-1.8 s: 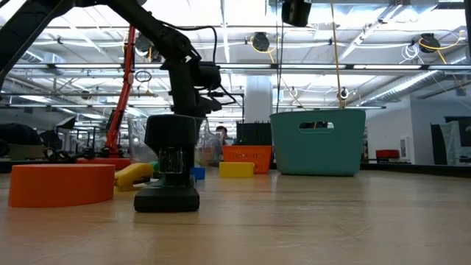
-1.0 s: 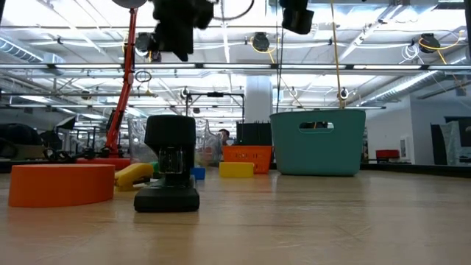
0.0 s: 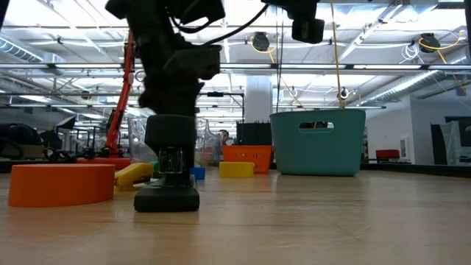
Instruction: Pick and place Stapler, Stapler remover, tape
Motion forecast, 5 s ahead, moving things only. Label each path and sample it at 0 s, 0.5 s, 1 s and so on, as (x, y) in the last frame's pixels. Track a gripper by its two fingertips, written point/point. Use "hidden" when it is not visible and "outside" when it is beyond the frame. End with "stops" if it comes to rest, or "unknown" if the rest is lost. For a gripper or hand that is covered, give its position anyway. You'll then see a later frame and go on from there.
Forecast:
robot's left gripper: (189, 144)/(194, 142) (191, 139)/(203, 135) (190, 136)/(193, 139) (183, 167)/(184, 176) (190, 164)/(193, 173) (194, 165)/(200, 172) (189, 165)/(197, 172) (187, 164)/(195, 172) (190, 166)/(199, 172) (193, 171)/(196, 172) (216, 175)/(216, 175)
robot's right gripper: outside/(263, 0) outside outside outside outside outside stops

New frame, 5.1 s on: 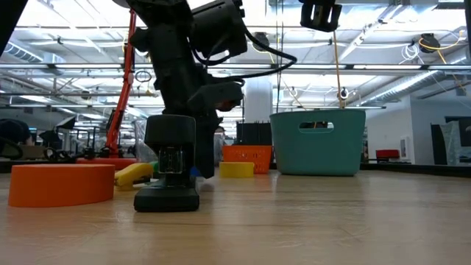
robot's left gripper: (212, 176)/(212, 176) (205, 118)/(205, 118) (199, 125)/(201, 122) (189, 163)/(175, 170) (200, 156)/(190, 165) (203, 162)/(195, 170) (198, 166)/(192, 172) (192, 166)/(189, 171) (211, 142)/(209, 146) (211, 156)/(228, 151) (173, 159)/(188, 158)

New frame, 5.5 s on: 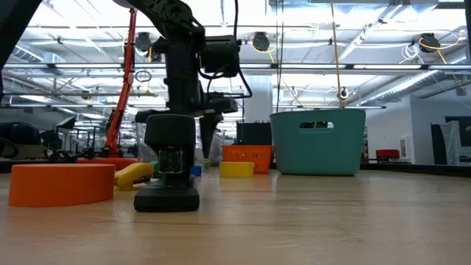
clear plastic bin: (177, 145) (178, 145) (179, 145) (179, 145) (180, 145) (188, 145) (194, 145) (193, 145) (186, 145) (181, 145) (180, 145)
robot's left gripper: (176, 161)/(205, 158) (185, 169)/(209, 166) (188, 169)/(206, 167) (191, 169)/(202, 168) (182, 169)/(195, 169) (172, 170)/(193, 169) (169, 171)/(186, 171) (175, 171)/(184, 171) (177, 170)/(181, 170) (184, 159)/(188, 159) (211, 102)/(213, 100)

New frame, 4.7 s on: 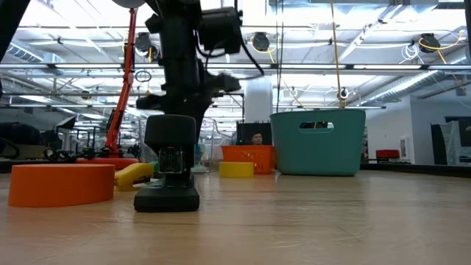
blue block: hidden (311, 174) (327, 174) stops
teal plastic basket: (318, 143) (318, 143) (318, 143) (318, 143) (318, 143) (318, 143) (319, 143) (341, 144) (369, 146) stops
robot's left gripper: (188, 147)/(192, 147) (220, 72)/(221, 71) (217, 69)/(217, 68) (212, 48)/(212, 47) (190, 12)/(190, 11) (166, 12)/(167, 10) (166, 16)/(166, 13) (163, 19)/(164, 18) stops
robot's right gripper: outside outside outside (344, 56)/(350, 75) (340, 133)/(347, 139) (337, 155)/(344, 153) (331, 156)/(338, 152) (335, 167)/(343, 165) (335, 165)/(343, 165) (333, 157)/(340, 156) (335, 163)/(342, 161)

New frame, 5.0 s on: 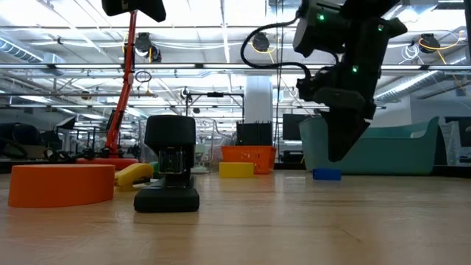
blue block: (327, 174) (327, 174) (327, 174) (327, 174) (323, 173) (315, 169) hidden hidden hidden hidden hidden
robot's left gripper: (163, 19)/(164, 18) (162, 19)/(162, 17) (162, 19)/(162, 17) (162, 19)/(162, 17) (162, 19)/(162, 16) (165, 22)/(165, 19) (164, 15)/(165, 13) outside outside outside outside
robot's right gripper: (335, 163)/(342, 161) (349, 183)/(356, 180) (347, 184)/(354, 182) (333, 181)/(343, 181) (339, 182)/(340, 182) (292, 137)/(292, 137) outside outside outside outside outside

